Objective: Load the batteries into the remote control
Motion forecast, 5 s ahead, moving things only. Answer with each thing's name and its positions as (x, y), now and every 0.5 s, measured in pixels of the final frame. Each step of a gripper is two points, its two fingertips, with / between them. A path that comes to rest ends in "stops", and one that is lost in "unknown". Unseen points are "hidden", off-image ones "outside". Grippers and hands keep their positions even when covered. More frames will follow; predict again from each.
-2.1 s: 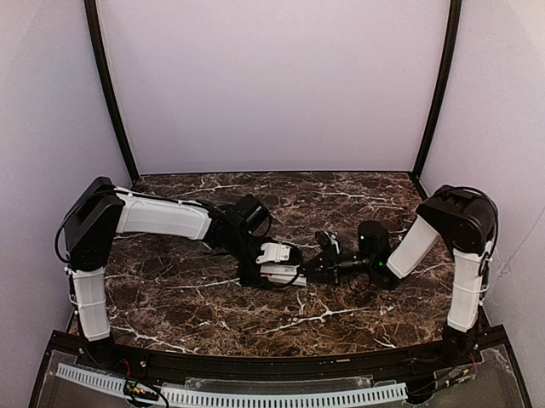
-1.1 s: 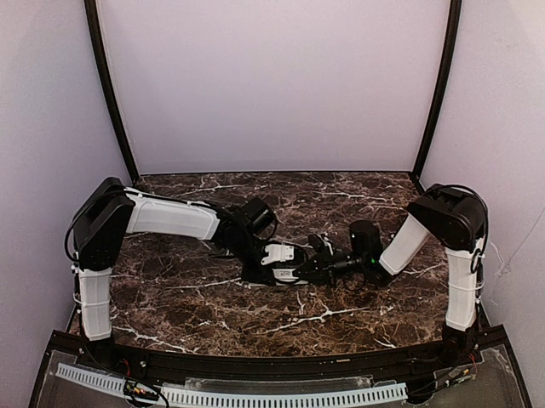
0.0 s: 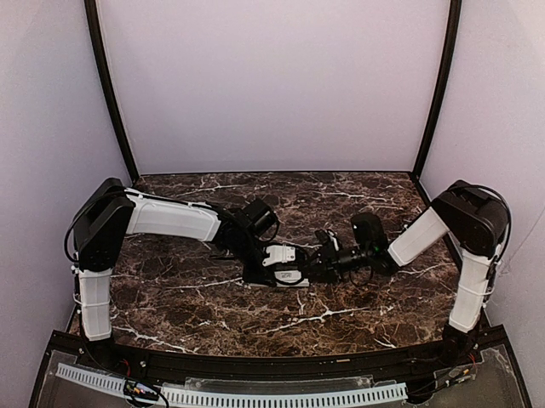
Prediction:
robot's left gripper: (275, 276)/(275, 286) (275, 275)/(274, 289) (275, 271)/(274, 292) (272, 216)/(280, 252) (221, 204)/(246, 220) (217, 232)/(242, 241) (215, 237)/(239, 241) (215, 243)/(230, 243) (222, 265)/(233, 266) (225, 277)/(235, 279) (232, 278)/(241, 280)
robot's right gripper: (300, 268)/(303, 274) (311, 256)/(317, 261) (325, 238)/(340, 236) (326, 215)/(345, 201) (301, 248)/(307, 226) (289, 282)/(290, 260) (292, 293)/(292, 274) (291, 289)/(291, 278) (288, 291)/(289, 282) (283, 293)/(285, 282) (283, 293)/(285, 282)

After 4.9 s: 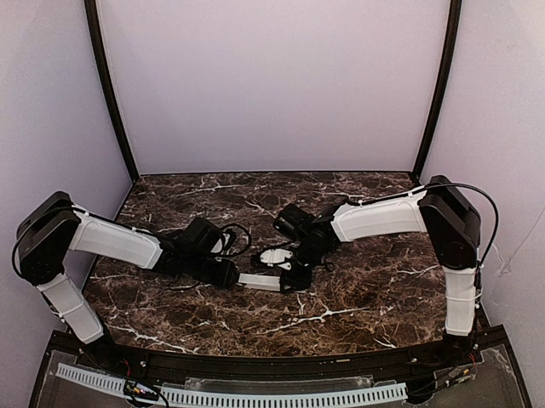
robot's left gripper: (230, 277)/(239, 279) (236, 279)/(244, 281) (236, 280)/(246, 283) (225, 271)/(243, 276) (224, 261)/(242, 267) (236, 270)/(247, 274) (241, 273)/(250, 276) (244, 275)/(251, 278) (245, 276)/(251, 279) stops
robot's right gripper: (283, 293)/(285, 282) (283, 293)/(285, 282) (283, 295)/(285, 281) (282, 294)/(287, 269) (306, 238)/(326, 214) (313, 260)/(325, 259) (308, 271)/(316, 273) (302, 279)/(310, 281) (302, 285)/(310, 287) stops

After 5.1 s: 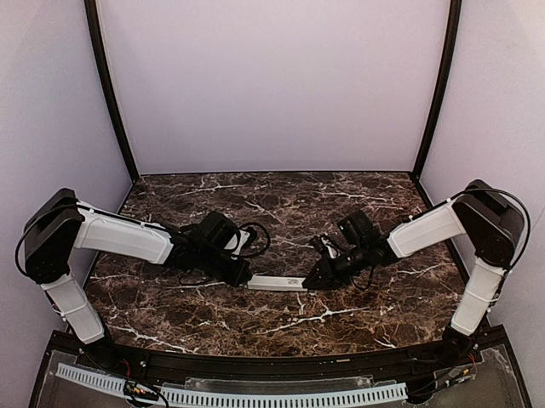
white remote control: (277, 284) (277, 284) (278, 284) (280, 283) (281, 283) (278, 283) (276, 281) (276, 281) (279, 278) (289, 264) (304, 230)
white battery cover: (277, 281) (277, 281) (279, 281) (281, 281) (281, 281) (278, 281) (276, 280) (276, 279) (278, 276) (287, 262) (302, 229)
robot's left gripper: (249, 277)/(252, 278) (250, 278)/(252, 279) (252, 277)/(253, 277) (254, 276)/(255, 277) (254, 278)/(257, 280) (245, 266)/(260, 274) (250, 268)/(264, 285) (254, 278)/(264, 295) (260, 283)/(265, 291) (274, 267)/(279, 275) (292, 242)/(295, 248)
robot's right gripper: (303, 285)/(308, 287) (304, 286)/(308, 287) (304, 286)/(308, 288) (305, 286)/(309, 288) (308, 284)/(312, 286) (301, 271)/(308, 274) (302, 256)/(310, 261) (318, 238)/(326, 243) (326, 234)/(332, 238) (334, 228)/(336, 230) (338, 216)/(333, 212)

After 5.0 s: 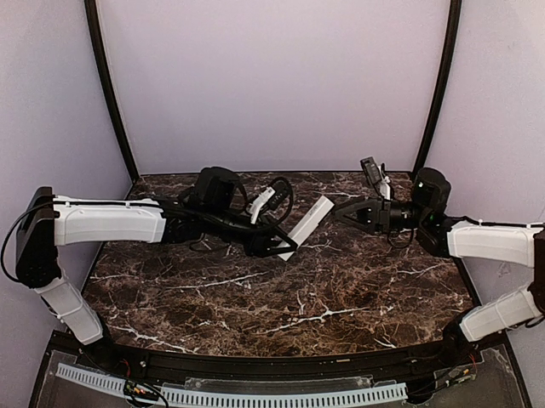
white remote control: (306, 228) (307, 227) (306, 224) (311, 230) (313, 249) (306, 272) (299, 280) (297, 282) stops
white battery cover: (303, 226) (304, 225) (304, 223) (309, 229) (310, 249) (307, 267) hidden hidden hidden hidden hidden
robot's left gripper: (292, 242)/(296, 248) (295, 241)/(297, 246) (295, 240)/(298, 246) (253, 212)/(270, 223) (237, 231)/(258, 239) (235, 233)/(256, 241) (224, 239)/(246, 244) (222, 236)/(244, 242) (220, 237)/(243, 242) (219, 242)/(242, 248) (231, 256)/(258, 268)
robot's right gripper: (336, 216)/(332, 212) (319, 214)/(314, 210) (315, 211)/(312, 209) (313, 209)/(316, 209) (311, 243)/(319, 242) (295, 263)/(303, 259) (287, 270)/(295, 265) (284, 274)/(292, 270) (274, 276)/(291, 268) (294, 255)/(315, 249) (322, 277)/(342, 266)

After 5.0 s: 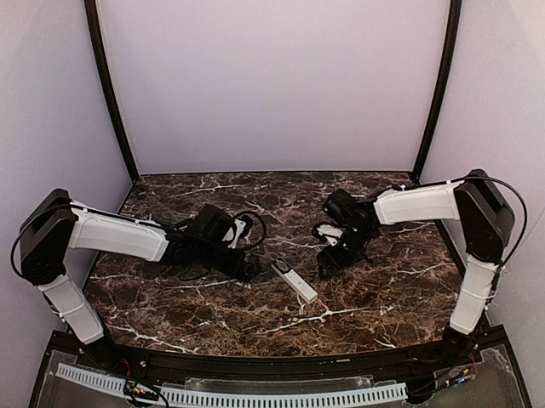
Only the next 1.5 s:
white remote control: (295, 281) (295, 281) (287, 285) (282, 286)
robot's left gripper: (232, 257)/(260, 269) (242, 260)/(269, 275) (250, 256)/(277, 270) (249, 252)/(276, 263)
robot's right gripper: (322, 277)/(341, 266) (311, 285)/(330, 270) (296, 295)/(314, 280) (290, 297)/(310, 283)

